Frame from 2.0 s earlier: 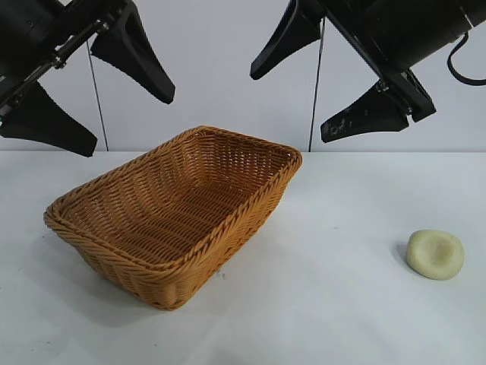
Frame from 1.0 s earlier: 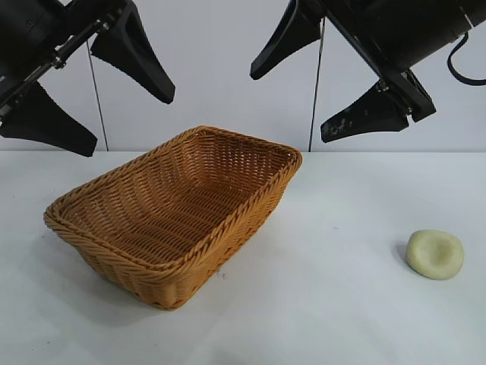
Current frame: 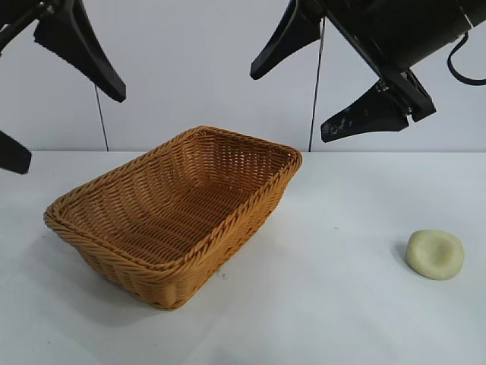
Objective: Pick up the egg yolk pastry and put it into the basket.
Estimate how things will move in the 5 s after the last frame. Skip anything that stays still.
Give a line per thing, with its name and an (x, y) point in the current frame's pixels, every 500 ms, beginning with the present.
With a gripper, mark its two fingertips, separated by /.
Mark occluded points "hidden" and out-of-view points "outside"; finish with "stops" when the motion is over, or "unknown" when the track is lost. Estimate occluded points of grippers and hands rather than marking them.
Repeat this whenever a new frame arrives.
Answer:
brown wicker basket: (174, 215) (174, 215) (174, 215) (174, 215) (179, 212) (200, 199) (219, 204) (224, 222) (225, 228) stops
left gripper: (122, 98)/(26, 168) (94, 137)/(1, 212) (114, 200)/(29, 284) (141, 230)/(70, 301) (126, 245)/(85, 286) (107, 217)/(95, 228) (116, 207)/(94, 202) (124, 221)/(102, 215) (148, 218)/(90, 228) (146, 147)/(69, 162) (67, 134)/(14, 146)

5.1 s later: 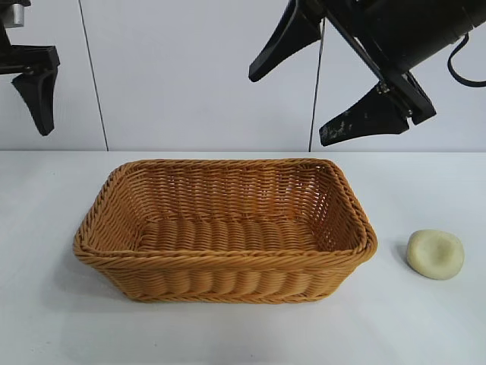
pale yellow egg yolk pastry: (435, 255) (435, 255) (435, 255) (435, 255) (435, 255) (435, 255) (435, 254) (436, 254) (437, 201) (358, 134) (255, 162)
left gripper: (46, 134)/(0, 144) (10, 119)/(0, 129) outside outside outside outside outside outside outside outside outside
right gripper: (251, 78)/(322, 141) (251, 78)/(322, 141) (252, 78)/(324, 140) (253, 78)/(325, 138) (254, 78)/(327, 137) (351, 102)/(433, 128) (381, 162)/(444, 178) (412, 221)/(456, 227) (431, 202)/(459, 199) (353, 136)/(378, 130) (251, 166)/(274, 159)

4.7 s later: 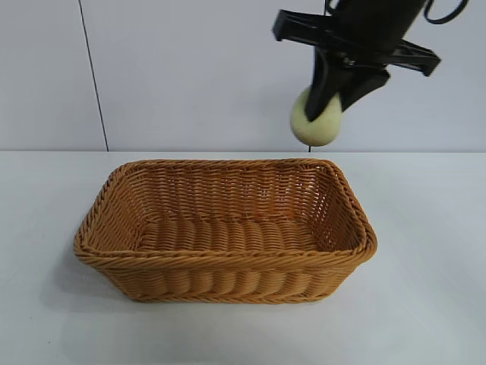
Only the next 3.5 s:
pale yellow egg yolk pastry: (316, 116) (225, 186) (227, 213) (228, 235) stops
right gripper: (311, 119)/(336, 112) (221, 189)/(244, 182) (234, 170)/(286, 161) (274, 151)/(349, 142) (393, 135)/(466, 135) (421, 140)/(481, 141) outside outside

